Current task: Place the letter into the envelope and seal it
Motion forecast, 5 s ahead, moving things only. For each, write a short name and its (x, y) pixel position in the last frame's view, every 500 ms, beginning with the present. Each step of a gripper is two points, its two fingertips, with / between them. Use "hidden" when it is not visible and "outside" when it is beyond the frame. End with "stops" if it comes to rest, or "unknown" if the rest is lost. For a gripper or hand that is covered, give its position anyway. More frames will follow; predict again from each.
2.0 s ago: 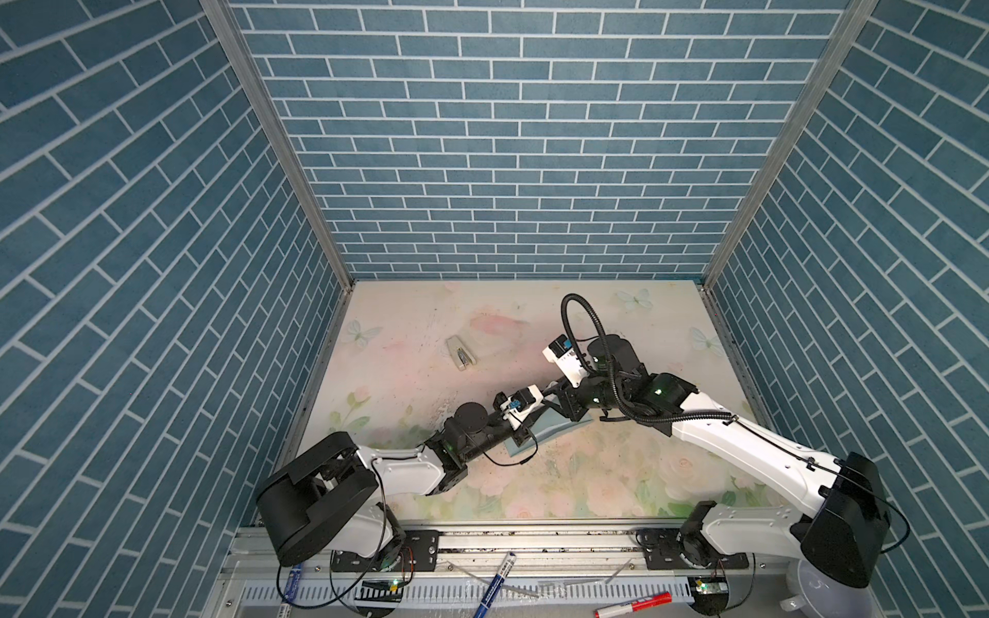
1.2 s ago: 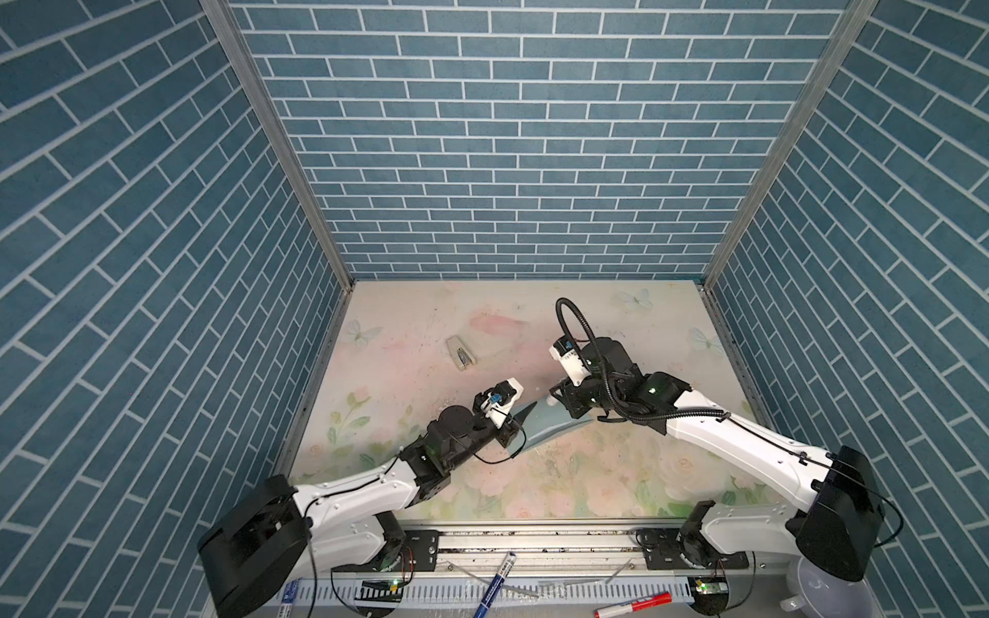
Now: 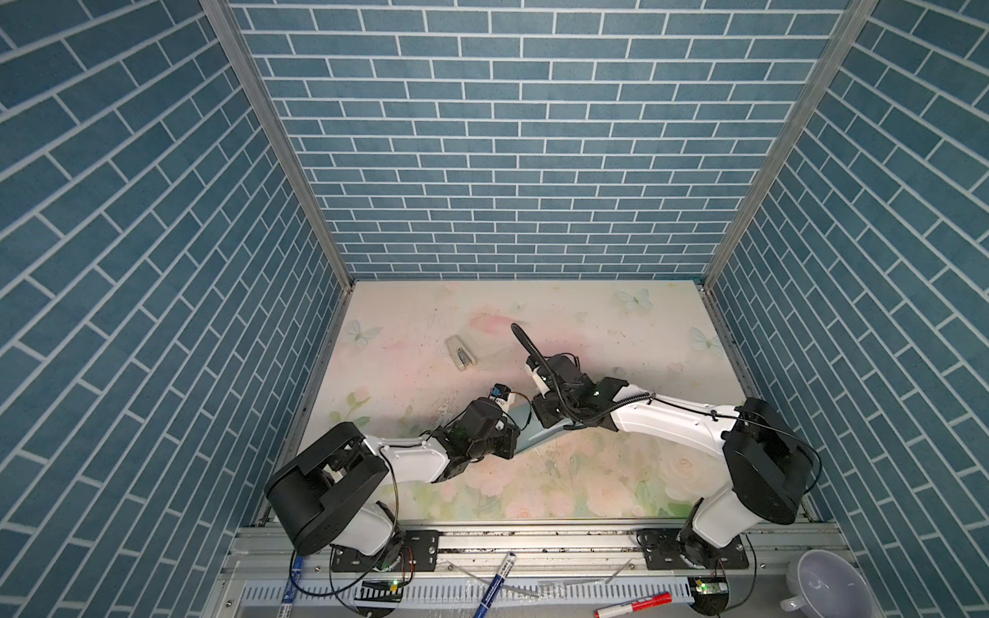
robot's right gripper: (533, 406)/(541, 402) (529, 413)/(537, 409) (530, 413)/(537, 408) (532, 411)/(540, 406) (535, 411)/(543, 406) (543, 409)/(550, 404) (552, 408)/(560, 403) (566, 406)/(574, 403) (576, 404)/(585, 401) (579, 399)/(588, 396) (553, 402)/(561, 398)

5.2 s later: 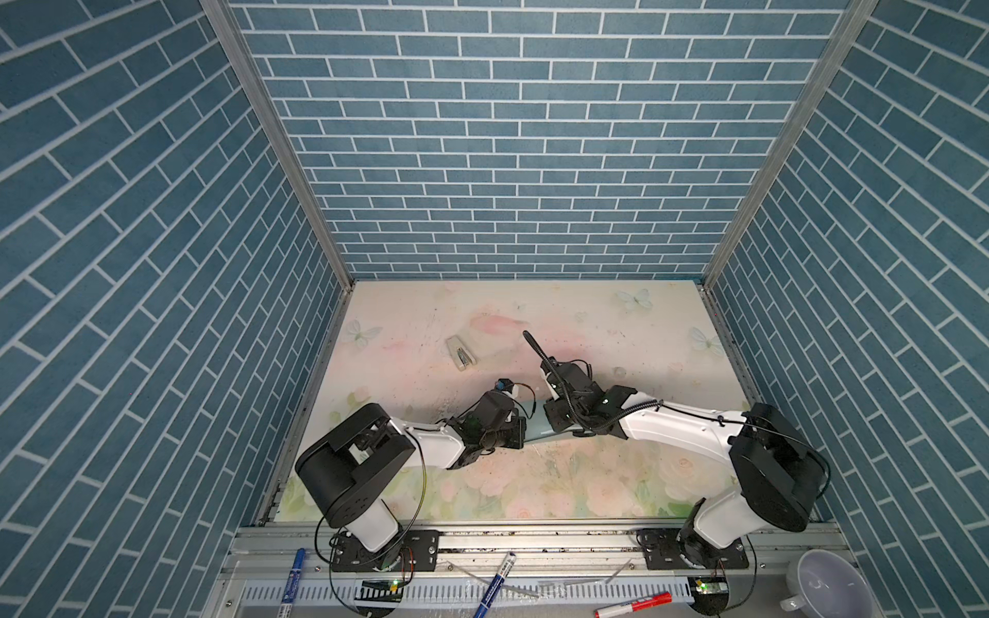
robot's right gripper: (548, 408)/(556, 404) (547, 408)/(555, 404) (557, 409)/(565, 404) (572, 410)/(580, 405) (578, 407)/(587, 403) (558, 404)/(566, 400) (537, 414)/(544, 409) (537, 415)/(544, 410) (546, 412)/(553, 407) (557, 407)/(565, 402) (569, 396)/(578, 392)

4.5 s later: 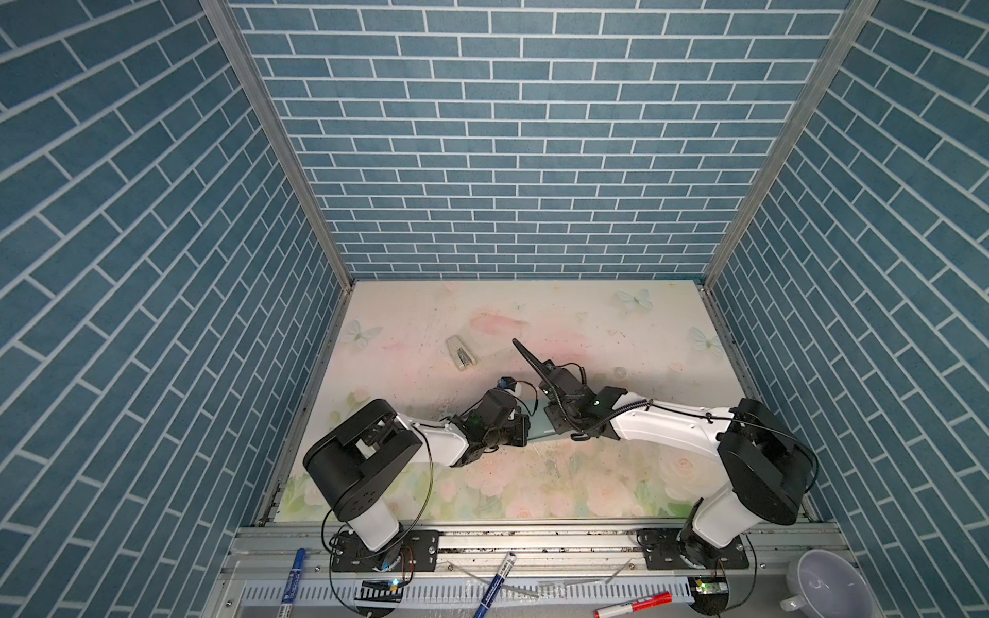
white glue stick: hidden (584, 388) (585, 382) (582, 362) (566, 354) (566, 355) (560, 357) (552, 360) (525, 366) (504, 375) (501, 382)
robot's left gripper: (528, 426)/(528, 426) (528, 426)/(528, 426) (523, 421)/(528, 422) (518, 363)/(543, 358) (533, 362)/(539, 337) (541, 364)/(541, 337) (548, 356)/(546, 338) (547, 351)/(547, 343) (519, 351)/(528, 349) (503, 370)/(513, 372) (501, 377)/(511, 379)
robot's right gripper: (557, 407)/(565, 402) (567, 399)/(575, 395) (585, 379)/(594, 376) (577, 356)/(585, 352) (560, 351)/(567, 345) (554, 351)/(561, 346) (543, 358)/(550, 352) (541, 359)/(551, 350) (562, 375)/(592, 360) (588, 411)/(621, 422) (569, 415)/(599, 434)

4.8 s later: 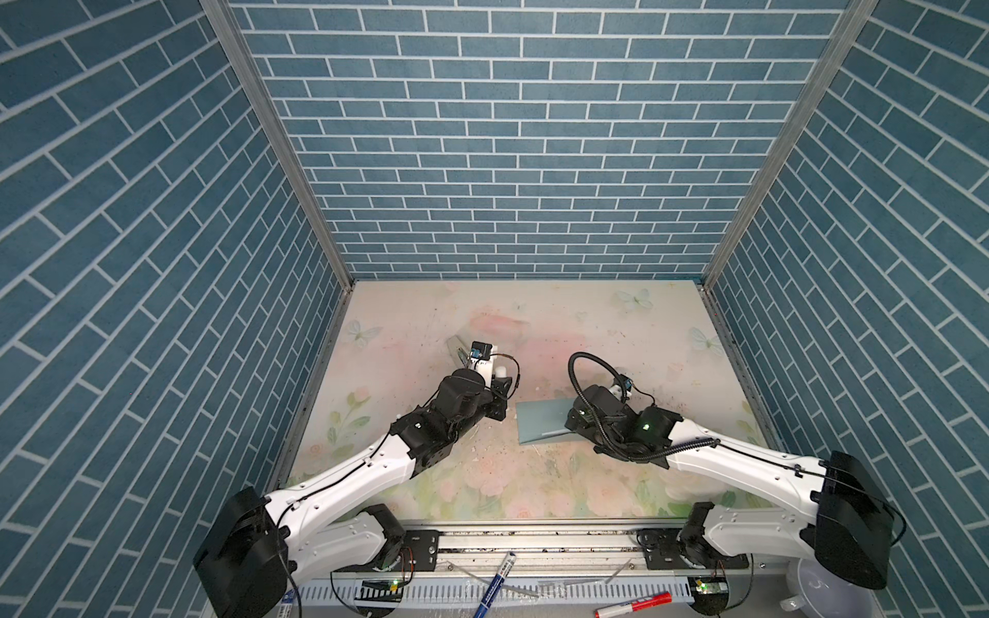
white glue stick: (501, 382) (501, 382) (501, 382) (501, 382) (501, 383) (501, 385) (506, 387) (514, 394) (516, 398) stops
robot's left gripper: (501, 377)/(511, 379) (501, 377)/(511, 379) (501, 377)/(511, 379) (501, 377)/(511, 379) (500, 378)/(510, 380) (501, 379)/(511, 382) (506, 383)/(515, 386) (516, 389)/(525, 392) (517, 395)/(526, 399) stops
robot's right gripper: (571, 413)/(602, 431) (574, 420)/(602, 442) (573, 424)/(594, 442) (575, 432)/(578, 435) (574, 412)/(575, 412) (573, 400)/(574, 400) (559, 391)/(570, 390) (588, 397)/(591, 397) (578, 401)/(579, 401) (568, 403)/(568, 403) (559, 409)/(560, 409)

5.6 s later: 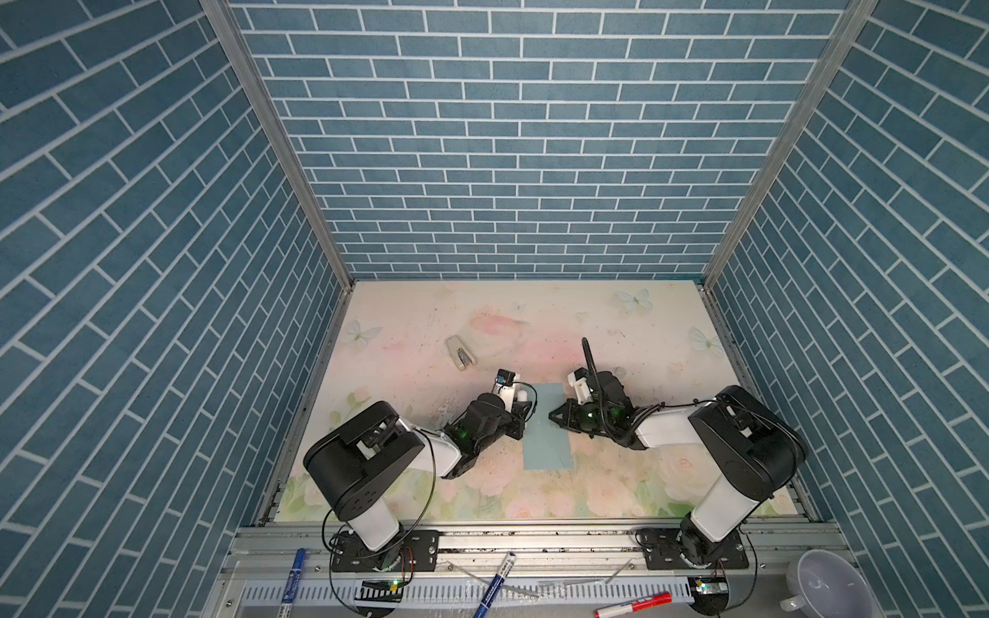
robot's right gripper: (549, 417)/(550, 417) (546, 417)/(546, 417) (542, 421)/(542, 421) (544, 426)/(544, 426) (550, 439)/(551, 439) (558, 447)/(559, 447) (549, 434)/(550, 434) (542, 409)/(542, 409) (539, 417)/(539, 417) (541, 410)/(542, 410) (542, 398)/(542, 399)

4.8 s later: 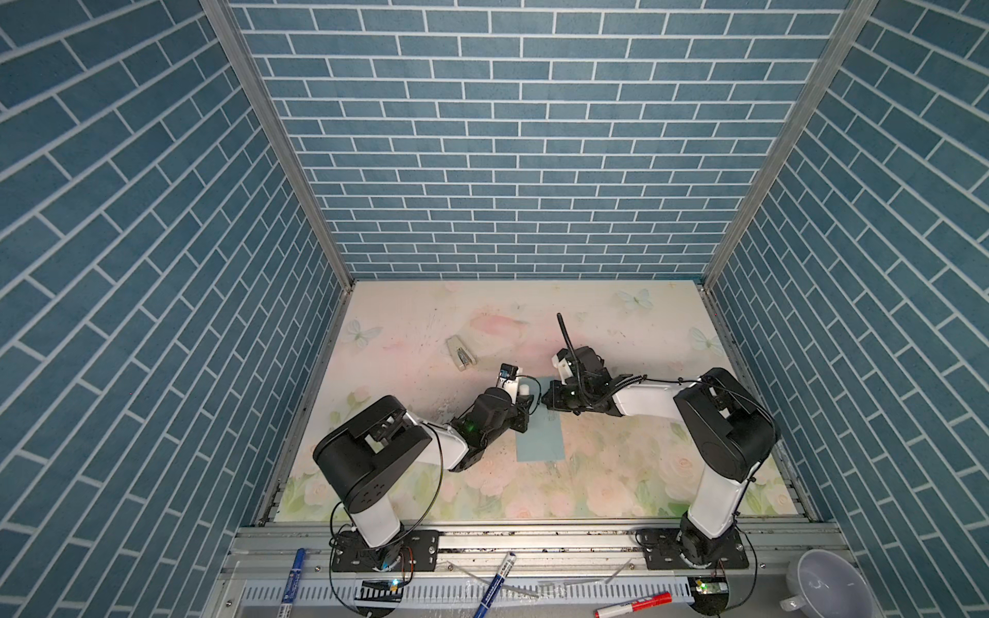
white glue stick: (524, 399) (524, 399) (524, 399) (524, 399) (524, 399) (525, 395) (526, 372) (528, 360) stops
robot's left gripper: (524, 395)/(533, 398) (524, 395)/(533, 398) (524, 394)/(533, 397) (524, 394)/(533, 397) (524, 394)/(533, 397) (525, 395)/(534, 397) (529, 359)/(537, 363) (529, 347)/(534, 350) stops
robot's right gripper: (543, 400)/(543, 400) (539, 401)/(540, 401) (535, 412)/(535, 412) (543, 425)/(544, 425) (544, 429)/(545, 429) (543, 417)/(544, 417) (553, 380)/(566, 375) (547, 390)/(559, 373) (535, 388)/(541, 376) (533, 384)/(537, 373) (533, 379)/(535, 373)

